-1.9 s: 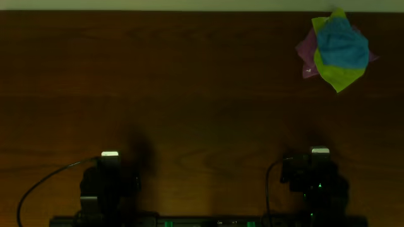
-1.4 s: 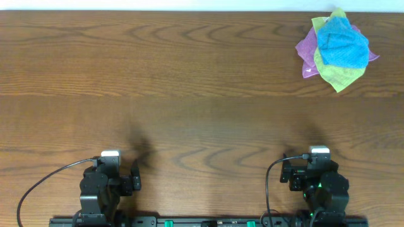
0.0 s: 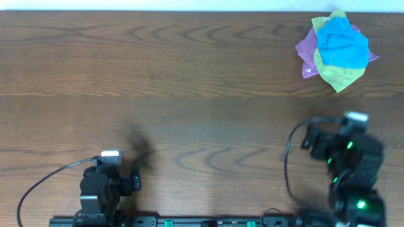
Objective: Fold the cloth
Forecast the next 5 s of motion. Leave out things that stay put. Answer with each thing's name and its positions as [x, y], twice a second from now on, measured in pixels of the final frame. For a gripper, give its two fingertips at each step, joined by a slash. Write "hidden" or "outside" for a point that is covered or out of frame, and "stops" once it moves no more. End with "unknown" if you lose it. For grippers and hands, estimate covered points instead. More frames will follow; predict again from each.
blue cloth: [342, 44] [342, 44] [342, 44] [342, 44] [342, 44] [341, 44] [340, 45] [337, 55] [244, 87] [233, 114] [229, 98]
robot's right gripper: [309, 124]/[345, 132] [331, 69]/[365, 81] [353, 47]/[384, 61] [362, 28]/[391, 40] [346, 37]/[368, 48] [347, 43]/[357, 48] [351, 51]/[351, 51] [348, 40]/[348, 40] [275, 77]/[275, 77] [253, 107]/[253, 107] [226, 60]/[236, 57]

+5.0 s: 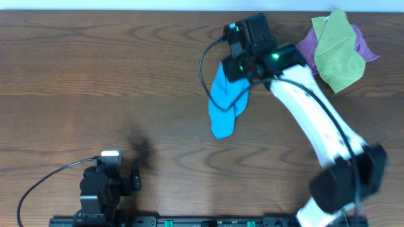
blue cloth: [229, 98] [226, 89] [225, 85] [225, 85] [225, 85] [225, 85] [225, 84] [227, 83] [238, 77] [245, 76] [245, 77]
robot's right gripper: [226, 60]/[236, 57] [247, 59]/[279, 51] [240, 63]/[260, 65] [234, 58]/[248, 63] [234, 69]/[249, 75] [235, 64]/[249, 69] [234, 61]/[247, 64] [240, 63]/[240, 63] [262, 47]/[263, 47] [260, 48]/[285, 54] [268, 68]/[295, 74]

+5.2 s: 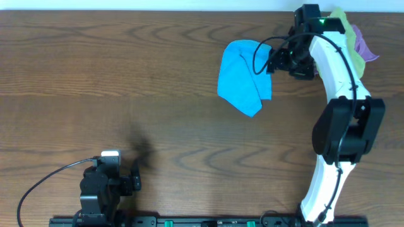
blue cloth: [245, 77] [245, 77] [248, 82] [251, 89] [256, 94] [260, 98] stops
robot's left gripper: [104, 162]/[135, 162] [104, 162]/[135, 162] [104, 162]/[135, 162] [105, 162]/[135, 158] [107, 164]/[134, 154] [111, 161]/[138, 152] [123, 139]/[148, 128] [157, 69]/[177, 59] [196, 67]/[210, 52] [217, 84]/[234, 71] [225, 93]/[244, 84]
robot's right gripper: [268, 73]/[293, 78] [261, 93]/[277, 97] [266, 96]/[266, 96] [279, 102]/[279, 102] [295, 118]/[301, 119] [283, 117]/[304, 120] [266, 103]/[284, 104] [254, 86]/[271, 87] [253, 86]/[270, 87] stops

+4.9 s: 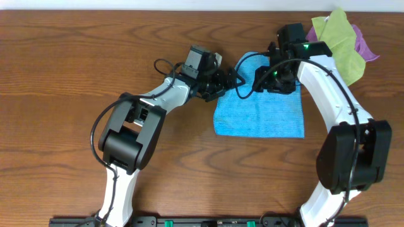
blue cloth: [260, 98] [260, 98] [260, 98] [260, 98] [260, 98] [254, 97] [240, 93] [221, 86] stops
robot's left gripper: [225, 92]/[245, 82] [224, 91]/[244, 82] [225, 80]/[245, 75] [219, 79]/[239, 75] [222, 84]/[243, 81] [232, 84]/[234, 84] [206, 86]/[206, 86] [178, 76]/[184, 74] [173, 77]/[195, 70] stops
robot's right gripper: [253, 88]/[269, 90] [253, 89]/[269, 91] [253, 89]/[268, 91] [253, 89]/[268, 91] [254, 86]/[268, 88] [255, 81]/[270, 83] [256, 84]/[270, 86] [257, 85]/[271, 86] [251, 112]/[265, 114] [248, 112]/[262, 114] [248, 111]/[259, 113]

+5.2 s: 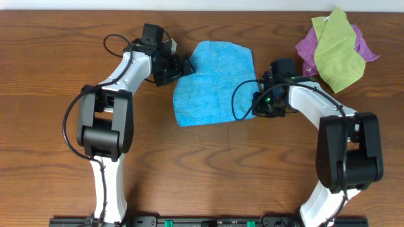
blue cloth: [218, 85] [230, 97] [242, 109] [249, 116] [250, 117] [250, 117] [250, 117] [250, 117] [241, 109] [227, 97] [227, 97]
robot's left gripper: [174, 79]/[195, 71] [171, 78]/[192, 70] [172, 77]/[193, 68] [173, 77]/[194, 68] [192, 72]/[211, 64] [206, 74]/[228, 69] [209, 78]/[232, 73] [219, 79]/[228, 78] [208, 72]/[210, 71] [172, 62]/[192, 53] [171, 84]/[191, 72]
robot's right gripper: [254, 113]/[254, 113] [269, 137]/[269, 137] [282, 142]/[282, 142] [277, 146]/[305, 150] [270, 126]/[297, 132] [263, 102]/[288, 108] [261, 102]/[286, 107] [261, 101]/[285, 106] [262, 102]/[285, 107] [261, 102]/[285, 107] [269, 101]/[290, 105]

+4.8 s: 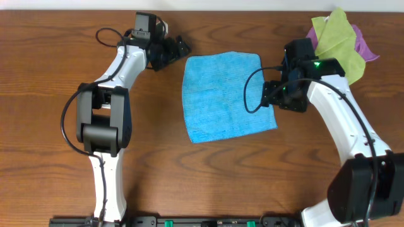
robot's left gripper: [171, 63]/[191, 52] [163, 94]/[186, 83] [145, 116]/[172, 104] [161, 146]/[176, 128] [166, 138]/[179, 117] [182, 136]/[194, 117] [190, 135]/[203, 116] [193, 135]/[202, 123] [194, 133]/[194, 132] stops
robot's right gripper: [262, 102]/[285, 106] [281, 108]/[301, 116] [276, 123]/[297, 129] [270, 121]/[289, 125] [265, 121]/[282, 127] [265, 122]/[281, 129] [266, 121]/[282, 129] [264, 120]/[279, 127] [255, 118]/[266, 123] [259, 127]/[259, 127] [264, 137]/[264, 137]

